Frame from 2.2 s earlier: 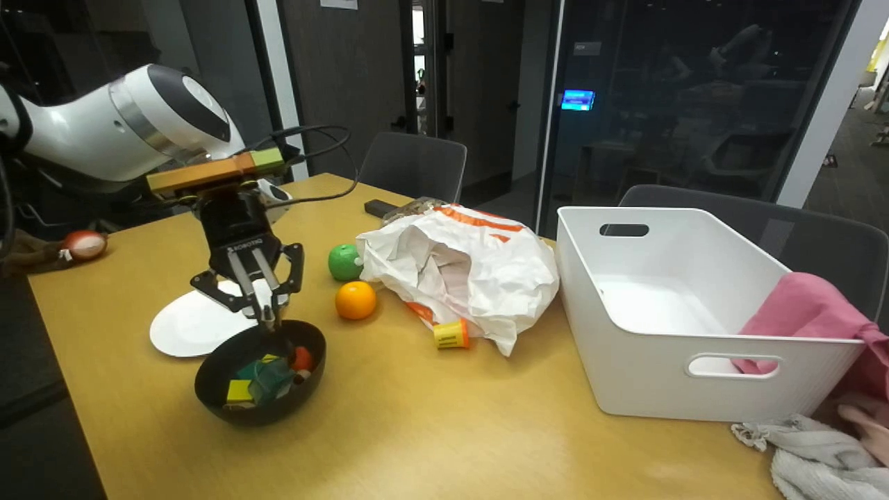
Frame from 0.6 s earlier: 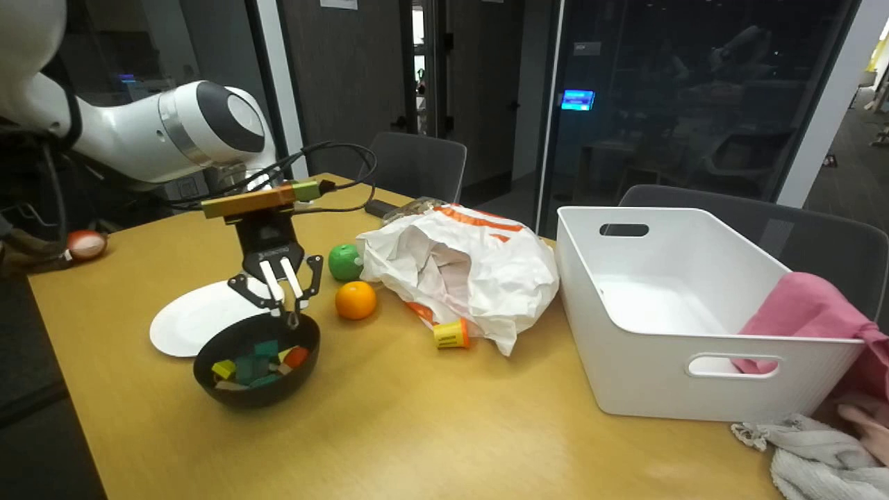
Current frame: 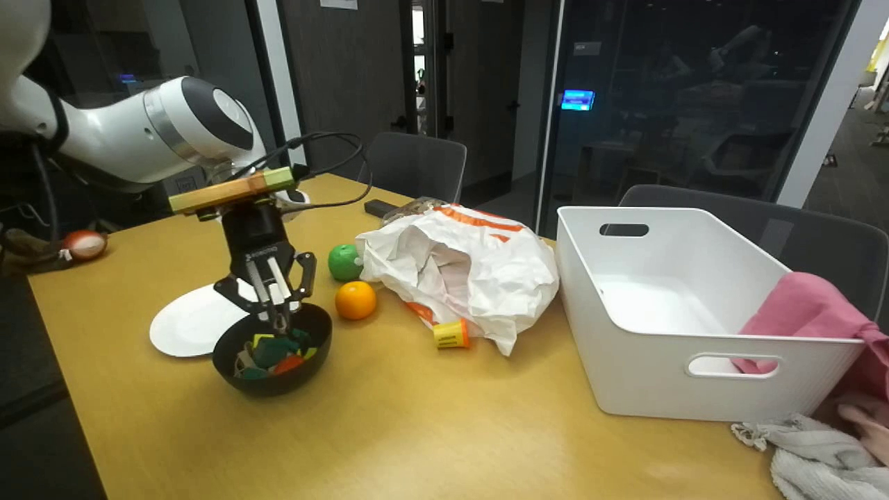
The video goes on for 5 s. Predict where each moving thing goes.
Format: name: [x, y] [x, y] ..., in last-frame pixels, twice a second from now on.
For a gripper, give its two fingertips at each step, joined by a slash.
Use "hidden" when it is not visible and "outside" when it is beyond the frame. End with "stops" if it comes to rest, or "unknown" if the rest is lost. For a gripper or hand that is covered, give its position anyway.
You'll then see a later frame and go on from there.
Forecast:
black bowl: [272, 349] [265, 372] [246, 367] [255, 360] [264, 353] [266, 352] [269, 352] [273, 350] [280, 347] stops
black spoon: [286, 337] [232, 355] [267, 342] [250, 346] [233, 350] [254, 347] [274, 343] [285, 337] [291, 330] [295, 324] [282, 328]
red toy strawberry: [288, 365] [251, 350] [289, 351] [288, 359] [286, 367] [282, 368] [277, 369] [274, 366] [272, 361] stops
teal block: [269, 351] [276, 350] [235, 368] [251, 362] [267, 356] [267, 354] [268, 352] [281, 348] [301, 343] [321, 338] [321, 343]
teal block: [283, 347] [282, 373] [246, 382] [270, 362] [293, 342] [301, 342] stops
teal block: [253, 374] [275, 396] [278, 376] [257, 376] [236, 376] [243, 371] [250, 366] [264, 363] [283, 362] [300, 361] [296, 367]
yellow block: [263, 340] [248, 398] [213, 389] [243, 363] [274, 337] [284, 339] [294, 340] [295, 346] [289, 356] [283, 365] [282, 368]
gripper: [294, 332]/[286, 335] [221, 344]/[210, 346] [273, 332]/[264, 334] [292, 323]/[283, 327] [233, 342]/[222, 344] [268, 336]/[258, 338] [301, 330]/[293, 333] [247, 349]/[236, 351] [269, 335]/[261, 337] [300, 319]/[292, 322] [282, 323]/[273, 326]

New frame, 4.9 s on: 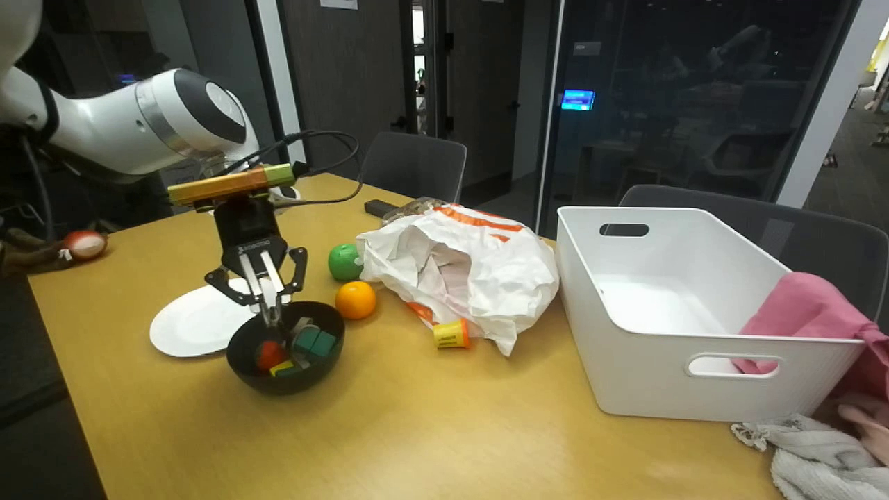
black spoon: [283, 333] [277, 296] [315, 274] [362, 286] [374, 331] [361, 369] [367, 403] [371, 413] stops
gripper: [283, 325]/[274, 328] [276, 294]/[267, 297] [301, 267]/[292, 270] [368, 288]/[360, 290] [372, 354]/[364, 353] [343, 380]/[335, 376] [357, 396]/[326, 376] [356, 349]/[299, 324] [362, 336]/[304, 326] [362, 346]/[305, 336] [371, 358]/[315, 347]

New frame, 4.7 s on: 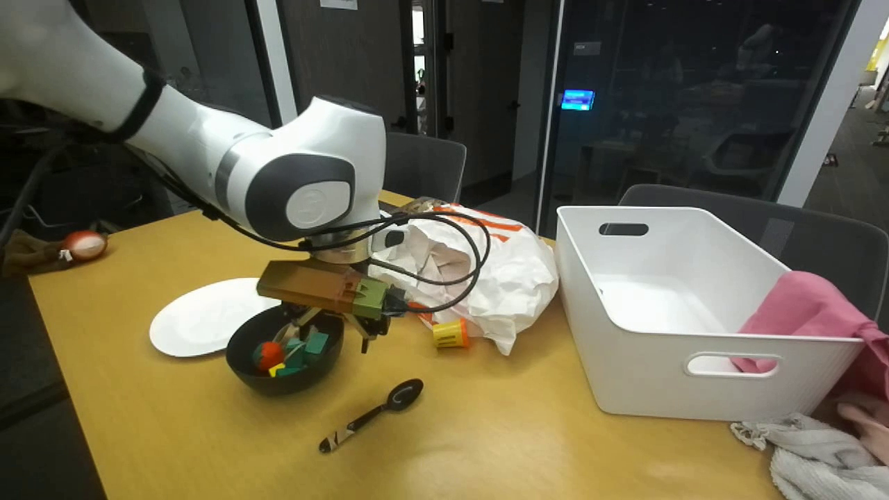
black bowl: [285, 347] [288, 349] [290, 350] [292, 351] [283, 344] [264, 328] [265, 314] [267, 301] [263, 287] [257, 290] [236, 291]
red toy strawberry: [269, 356] [269, 357] [269, 358] [269, 360] [260, 360] [245, 339] [246, 325] [247, 311] [244, 298] [241, 302] hidden
teal block: [315, 343] [314, 341] [312, 339] [311, 337] [301, 335] [286, 318] hidden hidden hidden hidden [211, 324]
teal block: [294, 350] [293, 351] [293, 352] [291, 353] [282, 349] [265, 329] hidden hidden hidden hidden hidden
teal block: [292, 367] [294, 368] [295, 370] [297, 370] [286, 362] [273, 336] hidden hidden hidden hidden hidden
gripper: [363, 352]/[307, 341] [374, 362]/[321, 351] [362, 373]/[339, 368] [350, 361]/[345, 361] [341, 354]/[336, 354] [319, 331]/[315, 331] [326, 306]/[322, 307] [317, 283]/[313, 285] [300, 262]/[297, 264] [290, 259]/[286, 262] [263, 258]/[261, 261]

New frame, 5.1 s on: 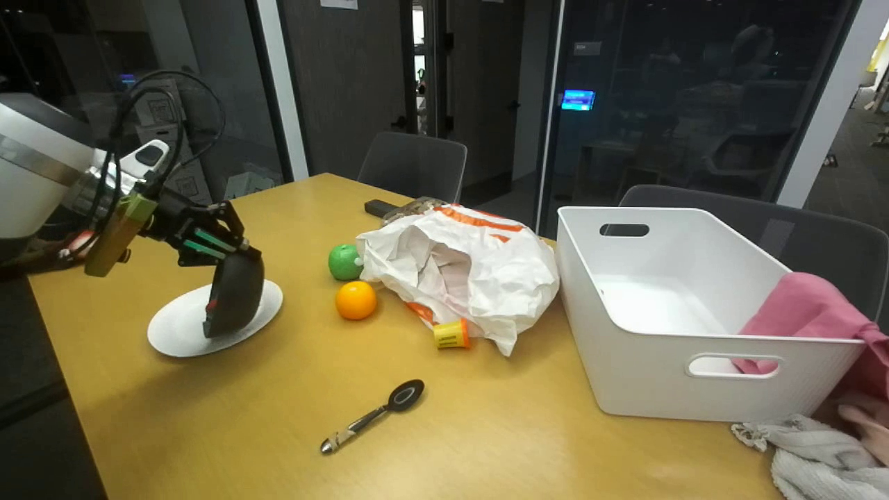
black bowl: [233, 292] [234, 270] [249, 279] [235, 277] [221, 276] [207, 260] [206, 243] [226, 246] [231, 247] [240, 242] [279, 255]
red toy strawberry: hidden [207, 293] [213, 311] [200, 314] [187, 317] stops
teal block: [211, 324] [194, 325] [186, 328] [174, 329] [162, 330] stops
teal block: hidden hidden [225, 317] [206, 325] [188, 334] [181, 337] stops
teal block: hidden hidden [238, 290] [223, 304] [209, 317] [206, 324] stops
yellow block: hidden hidden hidden hidden [213, 299] [206, 291] [196, 291] [192, 301] stops
gripper: [259, 255]/[256, 258] [251, 227]/[250, 230] [265, 239]/[263, 243] [254, 247]/[253, 250] [232, 242]/[230, 246] [214, 217]/[213, 221] [213, 200]/[212, 203] [238, 208]/[236, 211] [244, 210]/[243, 213] [241, 197]/[239, 201] [296, 215]/[294, 218]

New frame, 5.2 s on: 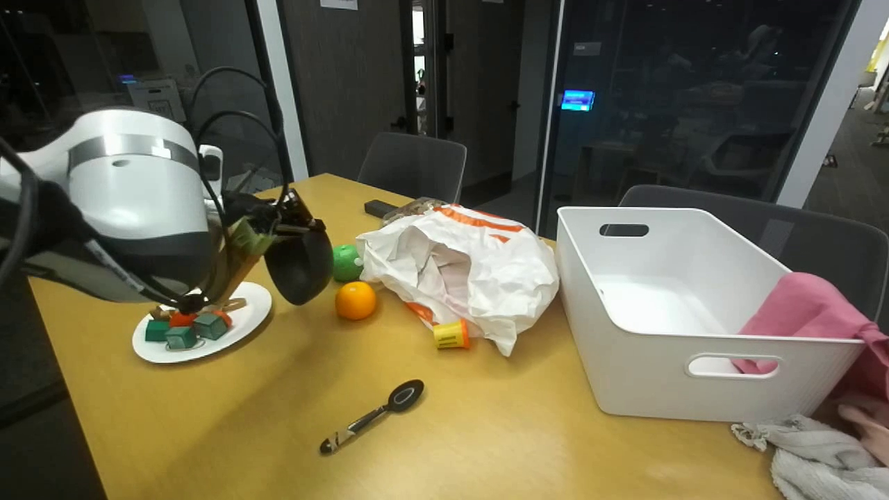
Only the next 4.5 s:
black bowl: [297, 262] [264, 289] [231, 316] [201, 342] [208, 344] [216, 346] [224, 349] [235, 358] [247, 368] [253, 374]
gripper: [320, 226]/[318, 229] [372, 282]/[368, 284] [347, 334]/[341, 335] [272, 343]/[267, 342] [257, 354]/[251, 352] [277, 346]/[271, 344] [298, 358]/[292, 358] [313, 371]/[308, 371] [328, 373]/[297, 373] [329, 350]/[269, 350]

